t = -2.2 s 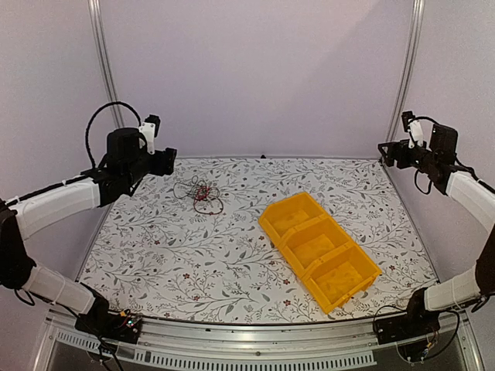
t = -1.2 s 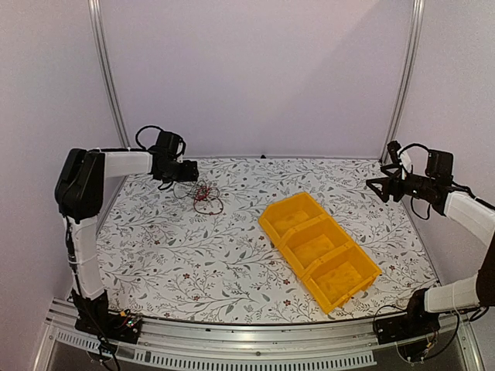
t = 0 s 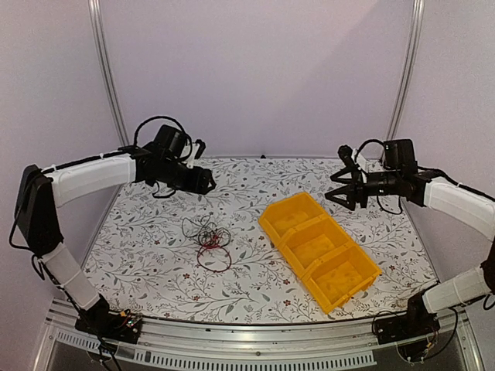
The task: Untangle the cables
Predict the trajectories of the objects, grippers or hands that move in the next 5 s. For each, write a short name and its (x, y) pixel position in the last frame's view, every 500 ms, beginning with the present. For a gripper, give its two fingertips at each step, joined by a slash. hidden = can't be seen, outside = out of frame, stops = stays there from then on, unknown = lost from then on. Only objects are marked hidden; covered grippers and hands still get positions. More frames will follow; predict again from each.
thick red cable: (213, 256) (213, 256) (213, 256) (213, 256) (215, 256) (222, 252) (224, 228) (222, 206) (239, 155) (262, 111) (296, 157)
thin red cable: (212, 240) (212, 240) (212, 240) (212, 240) (213, 240) (217, 243) (221, 247) (226, 248) (230, 251) (233, 254) (233, 254)
black cable: (203, 230) (203, 230) (203, 230) (203, 230) (203, 231) (205, 232) (206, 235) (209, 237) stops
dark green cable: (212, 235) (212, 235) (212, 235) (212, 235) (211, 235) (212, 237) (210, 238) (213, 240) (215, 242) stops
robot's left gripper: (195, 185)/(214, 188) (184, 178)/(199, 179) (172, 164)/(187, 162) (174, 165)/(188, 162) (174, 164)/(188, 162) (192, 177)/(207, 177) (195, 207)/(208, 208) (211, 225)/(226, 224) (225, 237)/(235, 236) (224, 225)/(237, 224) (207, 173)/(226, 176)
robot's right gripper: (326, 196)/(331, 179) (260, 225)/(260, 217) (236, 249)/(236, 243) (230, 260)/(231, 254) (225, 256)/(226, 254) (232, 244)/(232, 244) (232, 216)/(232, 216) (229, 186)/(229, 186) (234, 114)/(234, 113) (285, 83)/(285, 82) (305, 131)/(306, 130)

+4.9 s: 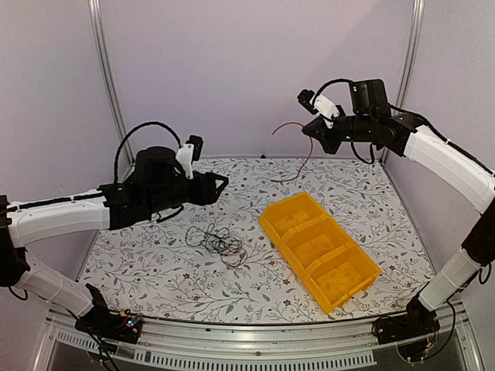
thick red cable: (295, 155) (302, 172) (308, 182) (314, 186) (313, 191) (301, 204) (293, 212) (291, 218) stops
robot's left gripper: (210, 179)/(228, 181) (191, 131)/(213, 135) (173, 146)/(193, 147) (168, 137)/(189, 138) (169, 137)/(189, 138) (169, 137)/(190, 139) (169, 137)/(190, 139) (169, 137)/(190, 139) (170, 138)/(191, 139) (187, 192)/(204, 194) (193, 227)/(210, 228)
robot's right gripper: (304, 131)/(304, 131) (311, 150)/(311, 149) (321, 159)/(322, 159) (326, 165)/(326, 165) (327, 165)/(327, 164) (310, 180)/(310, 179) (304, 198)/(304, 198) (299, 212)/(300, 209) (299, 203)/(303, 193) (263, 228)/(263, 221) (248, 252)/(250, 243)

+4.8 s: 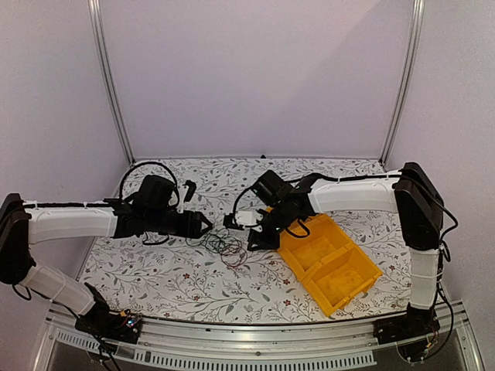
thin red cable: (233, 254) (233, 254) (233, 254) (234, 254) (238, 249) (233, 232) (226, 159) (241, 171) (250, 195) (246, 191) (245, 189)
black cable: (211, 239) (211, 239) (211, 239) (211, 239) (214, 239) (220, 240) stops
dark green cable: (217, 243) (217, 243) (217, 243) (217, 243) (220, 242) (230, 240) stops
robot's left gripper: (195, 225)/(212, 227) (191, 225)/(208, 224) (188, 223)/(206, 222) (191, 223)/(208, 223) (198, 222)/(215, 222) (227, 232)/(242, 232) (225, 243)/(239, 242) (215, 234)/(231, 234) (199, 192)/(218, 192) (228, 195)/(249, 193) (218, 208)/(238, 203)
robot's right gripper: (250, 249)/(251, 241) (240, 247)/(242, 240) (243, 256)/(246, 249) (245, 254)/(247, 250) (247, 245)/(247, 245) (238, 216)/(238, 216) (232, 144)/(232, 144) (254, 164)/(254, 164) (260, 182)/(260, 182) (253, 177)/(253, 177) (255, 175)/(255, 175)

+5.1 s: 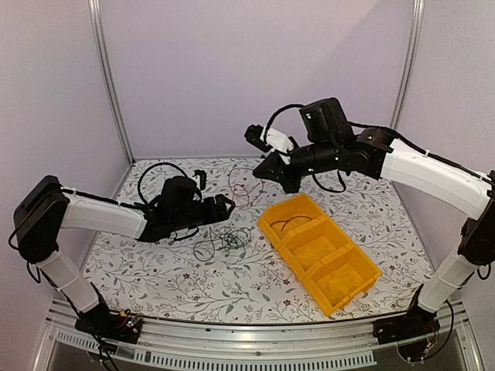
thin red cable: (244, 189) (248, 190) (246, 196) (278, 168) (304, 214) (301, 217) (296, 220) (294, 222) stops
black cable: (219, 243) (219, 243) (219, 243) (219, 243) (219, 243) (219, 243) (219, 243) (219, 243) (219, 243) (219, 239) (217, 218)
robot's left gripper: (214, 209)/(234, 204) (210, 189)/(230, 192) (230, 186)/(254, 182) (217, 202)/(240, 198) (187, 187)/(212, 182) (183, 191)/(209, 187) (183, 198)/(208, 196) (190, 217)/(210, 218) (184, 245)/(204, 249) (193, 242)/(200, 244) (191, 195)/(191, 195)
robot's right gripper: (255, 174)/(255, 174) (256, 175)/(256, 175) (251, 184)/(251, 184) (292, 148)/(292, 148) (316, 202)/(316, 202) (311, 204)/(311, 204) (302, 212)/(306, 202) (289, 210)/(292, 200) (275, 229)/(276, 221) (277, 235)/(278, 227) (269, 220)/(270, 211)

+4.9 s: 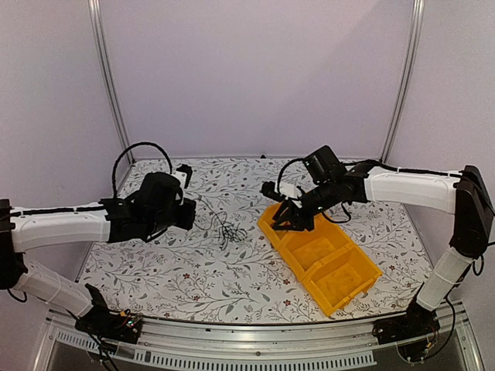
black cable: (217, 223) (215, 200) (212, 197) (209, 198) (201, 188) (237, 204) (250, 176) (295, 206) (299, 198) (308, 196) (318, 191)
dark green cable: (230, 234) (229, 217) (221, 219) (212, 230) (199, 257) stops
robot's left gripper: (193, 206)/(193, 206) (187, 163)/(188, 163) (198, 173)/(199, 173) (192, 203)/(205, 205) (170, 209)/(180, 208) (162, 206)/(172, 204) (161, 182)/(186, 176) (165, 132)/(191, 132) (153, 143)/(179, 145) (151, 147)/(176, 146) (145, 152)/(170, 148)
robot's right gripper: (273, 228)/(274, 220) (229, 172)/(231, 155) (211, 195)/(211, 194) (206, 179)/(206, 178) (213, 152)/(213, 152) (223, 145)/(223, 144) (264, 141)/(264, 140) (297, 152)/(297, 151) (320, 165)/(321, 165) (331, 157)/(331, 156) (344, 145)/(345, 145)

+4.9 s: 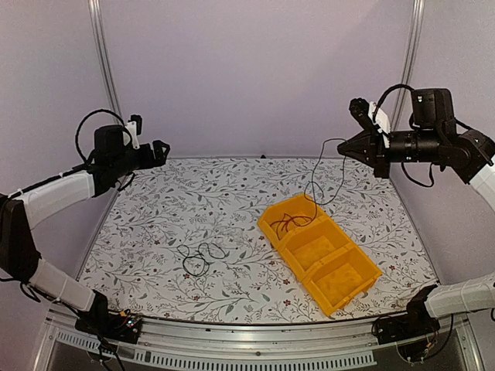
black cable: (313, 190) (332, 193) (333, 213) (327, 233) (317, 245) (313, 254) (309, 251) (308, 244) (308, 247) stops
robot's left gripper: (145, 151)/(169, 148) (146, 152)/(170, 148) (145, 150)/(170, 147) (145, 150)/(169, 146) (145, 149)/(169, 146) (146, 150)/(170, 146) (147, 150)/(171, 146) (148, 150)/(172, 147) (149, 152)/(173, 148) (151, 153)/(174, 149) (172, 200)/(196, 200)
robot's right gripper: (339, 149)/(339, 149) (350, 141)/(350, 141) (345, 182)/(345, 181) (334, 218)/(334, 218) (323, 236)/(323, 236) (323, 254)/(323, 254) (317, 232)/(317, 232) (322, 220)/(322, 220) (326, 237)/(326, 237) (327, 240)/(327, 236) (333, 229)/(333, 213)

